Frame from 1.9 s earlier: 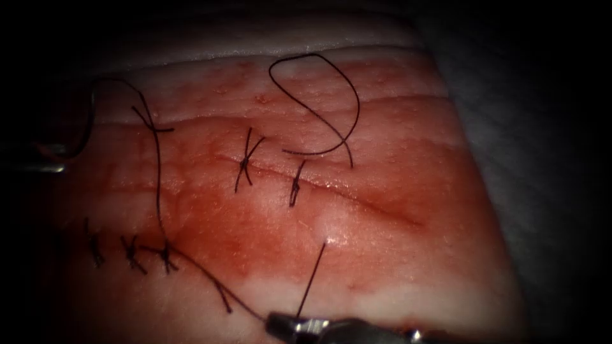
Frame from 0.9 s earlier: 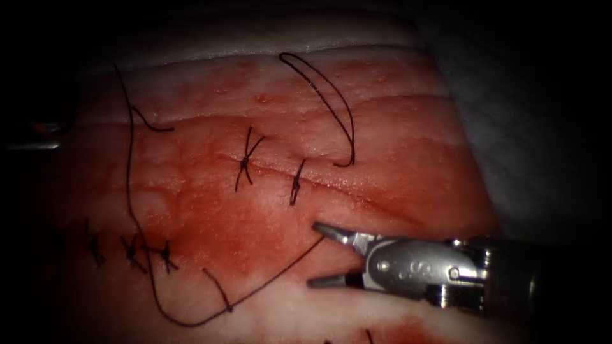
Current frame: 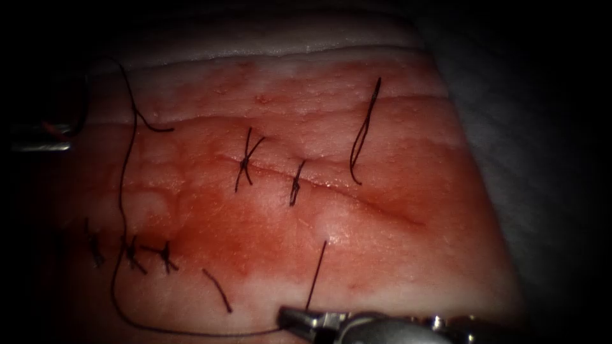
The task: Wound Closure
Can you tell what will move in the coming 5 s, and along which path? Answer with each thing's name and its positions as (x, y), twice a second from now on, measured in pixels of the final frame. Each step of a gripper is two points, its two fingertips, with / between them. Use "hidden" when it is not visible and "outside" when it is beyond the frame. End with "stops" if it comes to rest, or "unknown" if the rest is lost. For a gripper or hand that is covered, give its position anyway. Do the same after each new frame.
black suture thread: (207, 201) (204, 208) (203, 213) (201, 212) (197, 211) (190, 216) (183, 220) (179, 223) stops
right gripper: (281, 311)/(278, 320) (280, 316)/(278, 333) (288, 298)/(286, 334) (305, 253)/(303, 293) (304, 257)/(302, 269) (297, 273)/(295, 298) (290, 289)/(289, 327) (298, 269)/(298, 318) (318, 227)/(318, 281) (321, 233)/(318, 290) (325, 231)/(319, 287)

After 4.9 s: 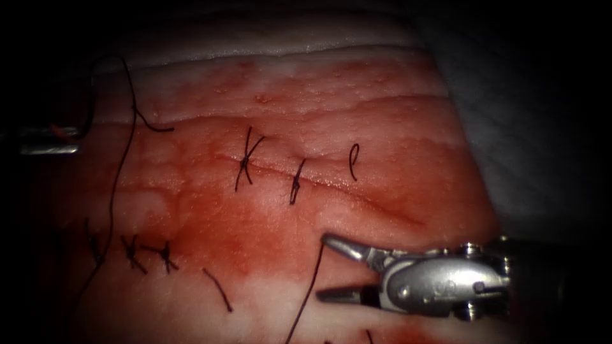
curved suture needle: (92, 110) (94, 111) (96, 111) (97, 112) (98, 113) (109, 113) (148, 86) (207, 77) (255, 92) (249, 106) (249, 106)
black suture thread: (178, 224) (178, 224) (179, 224) (179, 224) (179, 223) (184, 221) (191, 216) (195, 212) stops
left gripper: (78, 132)/(77, 149) (81, 133)/(80, 150) (84, 134)/(83, 151) (85, 136)/(84, 152) (86, 137)/(85, 154) (99, 137)/(98, 154) (149, 106)/(149, 121) (214, 78)/(217, 94) (255, 59)/(264, 93) (230, 48)/(241, 133) (262, 142)/(255, 230)
right gripper: (323, 238)/(318, 296) (330, 205)/(324, 249) (337, 173)/(330, 201) (340, 165)/(336, 180) (348, 143)/(345, 151) (360, 98)/(356, 106) (374, 68)/(361, 97) (406, 54)/(388, 97) (437, 53)/(421, 96) (433, 62)/(417, 104) (426, 71)/(411, 116)

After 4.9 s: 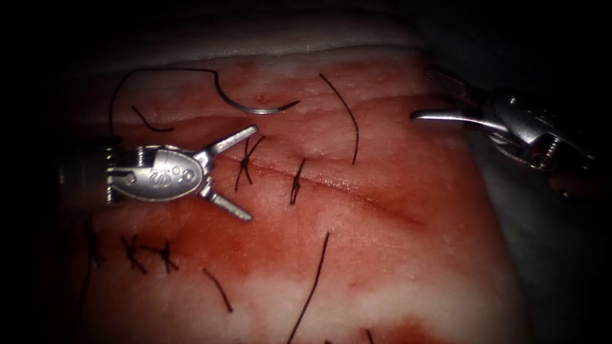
black suture thread: (193, 210) (193, 210) (193, 210) (193, 210) (193, 210) (193, 204) (193, 203) (196, 202) (200, 201) stops
left gripper: (256, 128)/(251, 219) (285, 197)/(274, 275) (315, 266)/(298, 331) (316, 328)/(312, 334) (308, 326)/(305, 335) (314, 246)/(312, 256) (323, 225)/(321, 235) (318, 221)/(314, 245) (308, 218)/(301, 265) (289, 233)/(279, 287) (254, 274)/(244, 313)
right gripper: (427, 71)/(411, 116) (425, 75)/(410, 119) (423, 78)/(409, 123) (422, 82)/(407, 128) (412, 110)/(401, 159) (360, 162)/(354, 221) (323, 171)/(320, 231) (325, 165)/(323, 210) (344, 157)/(341, 179) (356, 151)/(353, 159) (358, 149)/(354, 157)

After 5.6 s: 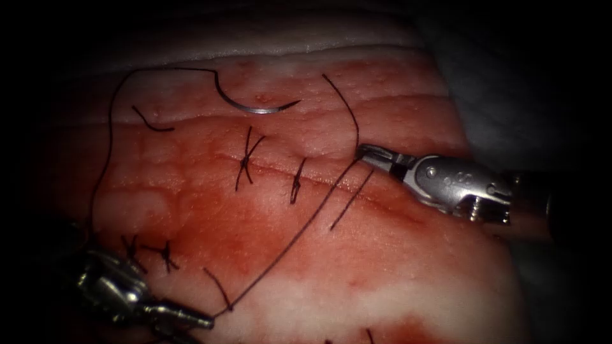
black suture thread: (207, 201) (205, 178) (211, 154) (218, 148) (225, 147) (233, 145) (242, 148) (246, 147) (250, 143) (244, 144) (242, 146)
left gripper: (213, 323)/(201, 343) (173, 230)/(170, 241) (158, 137)/(157, 147) (181, 118)/(181, 129) (213, 117)/(213, 127) (245, 115)/(245, 126) (273, 151)/(274, 160) (289, 146)/(291, 155) (323, 113)/(323, 123) (316, 125)/(315, 135) (313, 153)/(312, 163)
right gripper: (361, 147)/(357, 155) (357, 161)/(354, 169) (381, 146)/(372, 195) (361, 139)/(353, 185) (328, 136)/(323, 165) (294, 132)/(293, 145) (283, 101)/(275, 144) (297, 108)/(288, 151) (290, 162)/(289, 200) (292, 146)/(291, 191) (310, 117)/(302, 156)

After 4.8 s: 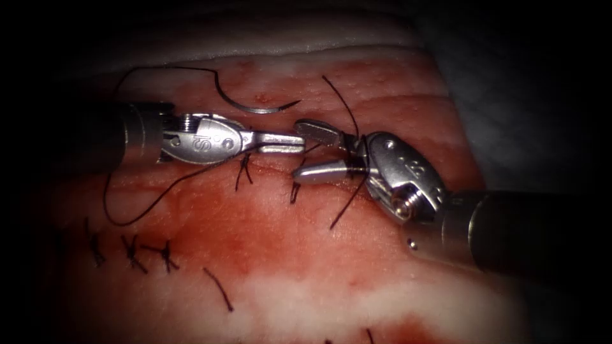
black suture thread: (239, 145) (247, 147) (247, 140) (239, 137) (239, 138) (246, 142) (249, 133) (244, 117) (245, 118) (243, 119) (238, 122)
left gripper: (305, 140)/(304, 150) (324, 172)/(323, 182) (343, 135)/(341, 143) (335, 121)/(334, 130) (333, 120)/(332, 129) (321, 101)/(320, 110) (344, 64)/(343, 72) (358, 28)/(357, 37) (362, 28)/(361, 37) (358, 29)/(357, 37) (351, 36)/(350, 44)
right gripper: (295, 125)/(293, 176) (331, 105)/(317, 127) (355, 92)/(327, 118) (340, 87)/(314, 109) (324, 95)/(319, 100) (330, 134)/(324, 141) (323, 182)/(317, 188) (325, 203)/(321, 210) (325, 212)/(322, 219) (325, 212)/(322, 218) (324, 218)/(317, 223)

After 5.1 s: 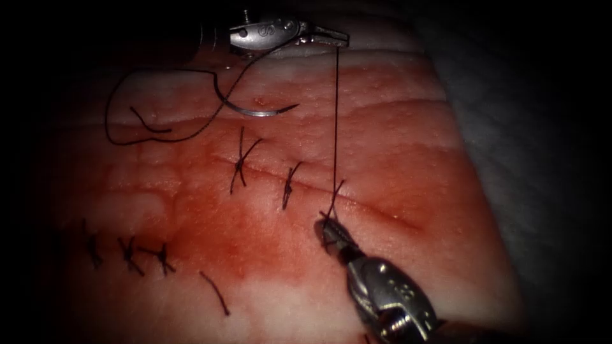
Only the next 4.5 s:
black suture thread: (237, 122) (239, 144) (241, 155) (241, 159) (246, 120) (262, 107) (264, 100) (269, 91) (268, 95) (268, 104)
left gripper: (349, 37)/(348, 46) (296, 115)/(295, 124) (311, 158)/(308, 168) (304, 120)/(302, 131) (370, 27)/(368, 35) outside outside outside (378, 4)/(376, 11) (373, 2)/(371, 7)
right gripper: (323, 219)/(317, 225) (312, 179)/(305, 184) (312, 203)/(310, 209) (320, 227)/(315, 235) (327, 215)/(320, 222) (314, 236)/(308, 243) (314, 223)/(307, 231) (317, 206)/(310, 213) (312, 215)/(304, 222) (316, 219)/(291, 250)

